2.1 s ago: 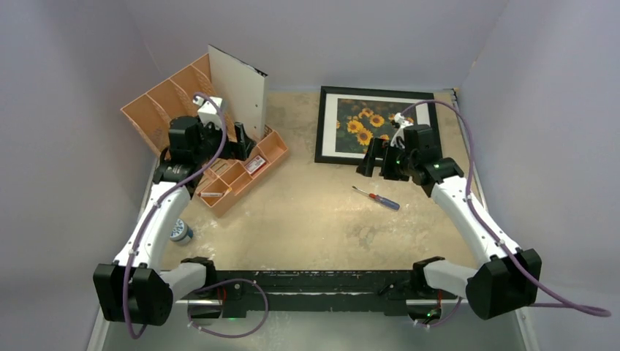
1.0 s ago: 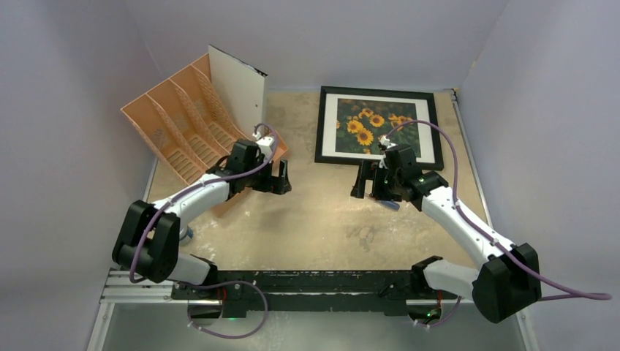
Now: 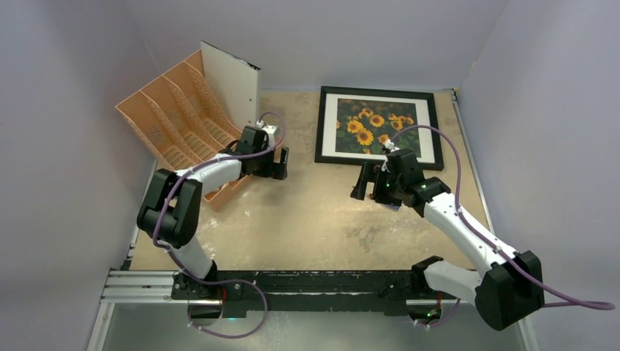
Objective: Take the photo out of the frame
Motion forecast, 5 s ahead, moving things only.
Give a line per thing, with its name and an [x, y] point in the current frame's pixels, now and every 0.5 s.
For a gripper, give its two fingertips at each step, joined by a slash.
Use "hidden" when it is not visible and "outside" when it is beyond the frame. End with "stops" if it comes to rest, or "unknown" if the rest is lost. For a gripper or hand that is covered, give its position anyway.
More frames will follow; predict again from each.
blue-handled screwdriver: [378, 199] [378, 199] [378, 199] [378, 199] [378, 199] [378, 199] [378, 199] [381, 200] [401, 206] [421, 212] [432, 210]
robot's left gripper: [260, 170]/[285, 174] [253, 185]/[279, 187] [238, 194]/[266, 194] [241, 181]/[267, 181] [251, 171]/[276, 172] [256, 167]/[280, 169] [259, 156]/[283, 166] [245, 156]/[272, 167] [240, 164]/[268, 173] [227, 167]/[257, 173] [229, 167]/[258, 173]
robot's right gripper: [353, 194]/[377, 198] [352, 195]/[377, 200] [351, 197]/[375, 202] [351, 196]/[374, 202] [353, 197]/[377, 203] [361, 190]/[387, 197] [366, 196]/[392, 196] [373, 202]/[388, 201] [388, 207]/[389, 207] [420, 215]/[422, 217] [431, 213]/[433, 215]

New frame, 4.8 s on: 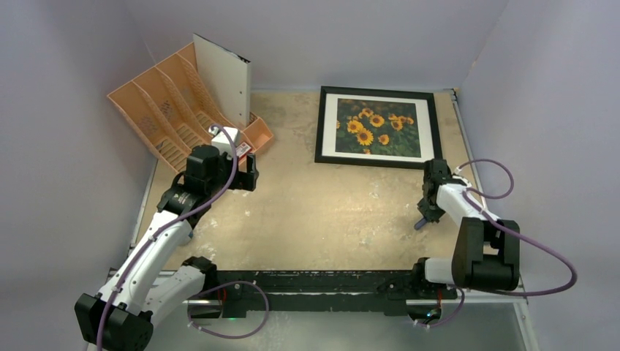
black-framed sunflower picture: [378, 127] [378, 127] [378, 127] [378, 127] [378, 127] [378, 127] [378, 127] [369, 136] [351, 155] [340, 171] [334, 184]
robot's left gripper: [227, 166]/[257, 172] [230, 167]/[259, 173] [229, 166]/[258, 172] [226, 165]/[255, 169] [224, 164]/[253, 169] [225, 164]/[254, 169] [226, 163]/[255, 168] [223, 163]/[252, 167] [207, 162]/[239, 163] [212, 164]/[243, 166] [212, 166]/[243, 165]
robot's right gripper: [429, 217]/[431, 219] [429, 202]/[437, 208] [428, 176]/[446, 189] [357, 151]/[379, 157] [315, 149]/[335, 149] [312, 149]/[327, 148] [316, 148]/[321, 147] [315, 168]/[320, 166] [313, 208]/[317, 205] [313, 235]/[315, 232] [319, 248]/[329, 240]

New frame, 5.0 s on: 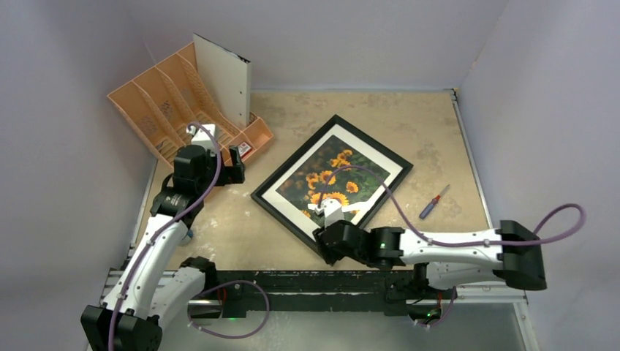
black-framed sunflower picture: [333, 185] [333, 185] [333, 185] [333, 185] [330, 185] [330, 186] [338, 190] [345, 192] stops
robot's left gripper: [213, 166]/[244, 165] [249, 175]/[275, 177] [254, 170]/[279, 175] [260, 175]/[283, 180] [261, 187]/[282, 190] [263, 202]/[284, 204] [277, 219]/[296, 224] [289, 232]/[308, 240] [289, 239]/[310, 248] [274, 201]/[303, 210] [238, 178]/[268, 178]
robot's right gripper: [319, 247]/[331, 238] [354, 216]/[376, 220] [357, 218]/[379, 227] [356, 211]/[377, 222] [352, 202]/[372, 214] [355, 195]/[378, 205] [365, 195]/[389, 202] [372, 191]/[397, 197] [374, 186]/[400, 191] [377, 171]/[403, 180] [342, 191]/[363, 196]

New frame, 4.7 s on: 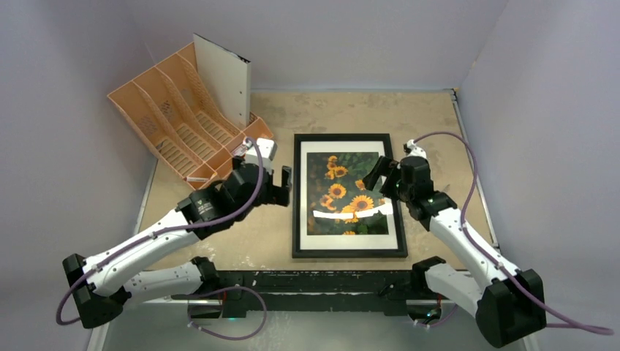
robot's left gripper: [258, 176]/[290, 184] [245, 203]/[272, 201] [239, 212]/[265, 207] [231, 210]/[258, 204] [226, 210]/[253, 203] [224, 210]/[252, 203] [224, 210]/[252, 202] [229, 208]/[258, 202] [255, 191]/[282, 187] [269, 188]/[291, 184] [283, 195]/[300, 192]
robot's right gripper: [365, 179]/[388, 187] [323, 205]/[345, 206] [296, 207]/[318, 206] [291, 214]/[316, 214] [289, 226]/[306, 224] [292, 228]/[303, 227] [294, 227]/[300, 227] [294, 228]/[300, 228] [290, 233]/[296, 232] [294, 239]/[301, 238] [290, 240]/[296, 239]

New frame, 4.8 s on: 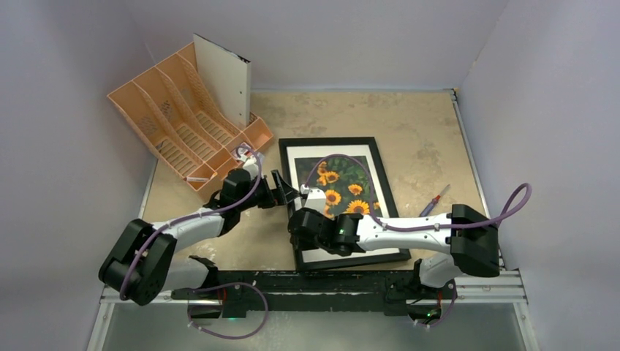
black-framed sunflower picture: [339, 201] [336, 202] [332, 203] [330, 202] [328, 199] [327, 195] stops
robot's left gripper: [281, 195]/[299, 192] [286, 194]/[299, 192] [288, 197]/[294, 195] [285, 193]/[293, 192] [284, 185]/[292, 183] [285, 180]/[293, 179] [285, 178]/[293, 177] [285, 179]/[293, 178] [284, 179]/[293, 178] [285, 178]/[293, 177] [280, 176]/[298, 174]
robot's right gripper: [292, 239]/[298, 238] [287, 241]/[293, 240] [285, 243]/[291, 241] [285, 240]/[298, 237] [311, 240]/[333, 228] [323, 246]/[342, 225] [305, 277]/[318, 248] [299, 268]/[311, 243] [302, 253]/[311, 237] [303, 250]/[310, 239] [306, 247]/[313, 237]

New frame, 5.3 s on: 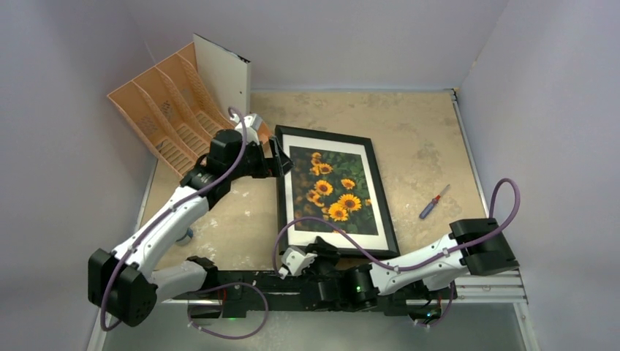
black-framed sunflower picture: [331, 192] [336, 184] [345, 167] [321, 162] [313, 165] [316, 169] [320, 173] [323, 178] [323, 183] stops
robot's left gripper: [271, 164]/[294, 164] [244, 155]/[272, 153] [236, 164]/[265, 161] [248, 176]/[275, 174] [250, 177]/[276, 175] [251, 187]/[277, 184] [251, 203]/[276, 200] stops
robot's right gripper: [309, 247]/[316, 236] [315, 241]/[324, 231] [321, 227]/[332, 219] [308, 230]/[319, 220] [314, 221]/[322, 217] [326, 221]/[332, 220] [332, 227]/[337, 229] [341, 235]/[344, 238] [341, 240]/[347, 245] [345, 242]/[353, 251] [344, 243]/[355, 253]

